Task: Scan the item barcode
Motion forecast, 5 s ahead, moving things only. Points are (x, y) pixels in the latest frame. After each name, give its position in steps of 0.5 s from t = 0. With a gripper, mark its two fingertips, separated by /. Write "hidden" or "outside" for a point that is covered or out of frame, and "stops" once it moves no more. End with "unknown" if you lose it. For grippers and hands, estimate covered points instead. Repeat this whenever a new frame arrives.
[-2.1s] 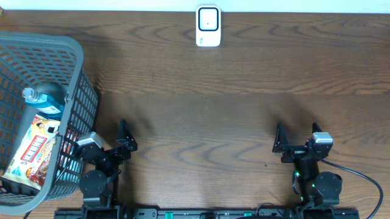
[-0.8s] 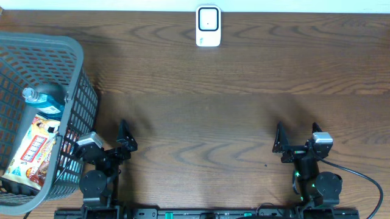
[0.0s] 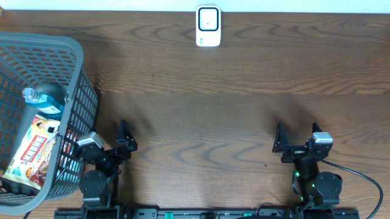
robot's left gripper: (95, 129)/(123, 121) (95, 129)/(123, 121) (95, 129)/(123, 121) (95, 129)/(123, 121) (95, 129)/(123, 121) (97, 129)/(125, 122) (101, 128)/(129, 123) (110, 121)/(141, 125) (110, 103)/(143, 108) (105, 93)/(142, 103) (83, 92)/(122, 90)

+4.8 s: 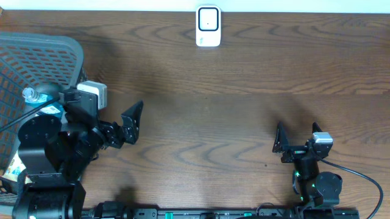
blue mouthwash bottle: (46, 104) hidden (46, 104) (46, 104) (46, 104) (46, 103) (43, 90) (49, 57) (134, 55) (204, 89) (230, 107)
robot's left gripper: (103, 93)/(141, 102) (43, 74)/(81, 57) (13, 115)/(28, 81) (25, 112)/(38, 82) (31, 113)/(43, 85) (35, 104)/(39, 96) (26, 92)/(30, 82) (29, 64)/(32, 52) (117, 53)/(124, 45) (194, 79)/(204, 75) (224, 97)/(233, 95)

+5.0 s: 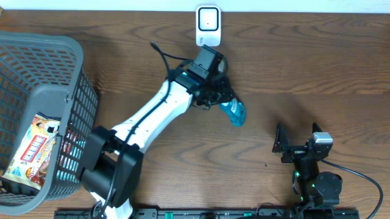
blue mouthwash bottle: (230, 107) (236, 110) (241, 114) (244, 118) (237, 126) (229, 134) stops
robot's left gripper: (224, 97)/(233, 95) (234, 100)/(242, 98) (236, 103)/(249, 101) (225, 111)/(242, 109) (210, 114)/(234, 113) (200, 112)/(226, 116) (190, 60)/(224, 65) (121, 38)/(160, 34) (63, 40)/(104, 27) outside/(22, 49) (20, 140)/(22, 105)

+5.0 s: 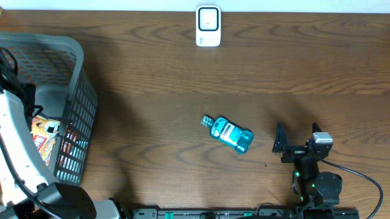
yellow snack bag: (33, 152) (33, 152) (33, 152) hidden hidden (40, 119) (41, 130) (49, 127) (49, 127) (47, 119) (35, 88)
robot's left gripper: (20, 140)/(22, 105) (41, 162)/(33, 134) (53, 162)/(43, 135) (54, 158)/(51, 149) (54, 144)/(54, 143) (29, 121)/(29, 120) (28, 125)/(25, 115) (35, 140)/(28, 107) (48, 141)/(40, 110) (53, 122)/(50, 112) (38, 92)/(38, 90)

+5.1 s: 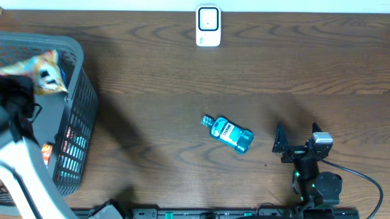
blue mouthwash bottle: (229, 134) (229, 134) (229, 134) (229, 134) (232, 134) (238, 135) (247, 138) stops
yellow snack bag: (29, 75) (75, 57) (146, 68) (180, 92) (184, 103) (191, 104) (202, 106) stops
robot's left gripper: (21, 79)/(21, 77) (68, 48)/(68, 47) (166, 70)/(167, 70) (182, 92)/(183, 92) (177, 103)/(178, 103) (194, 100)/(195, 100) (193, 103)/(215, 105) (137, 56)/(176, 55) (14, 109)/(30, 71) (44, 136)/(32, 103) (51, 147)/(40, 120)

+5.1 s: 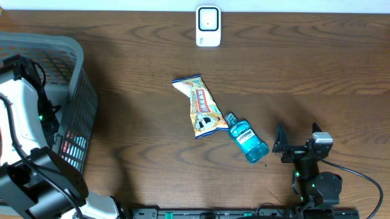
red candy bar: (66, 145) hidden hidden hidden (12, 87) (104, 50) (202, 71) (240, 92) (256, 105) stops
robot's left gripper: (53, 150)/(42, 124) (62, 157)/(52, 132) (69, 156)/(65, 144) (57, 138)/(56, 136) (12, 90)/(12, 87) (127, 52)/(128, 51) (219, 78)/(221, 78) (243, 100)/(245, 101) (232, 100)/(251, 107) (205, 76)/(233, 88) (144, 46)/(182, 53)

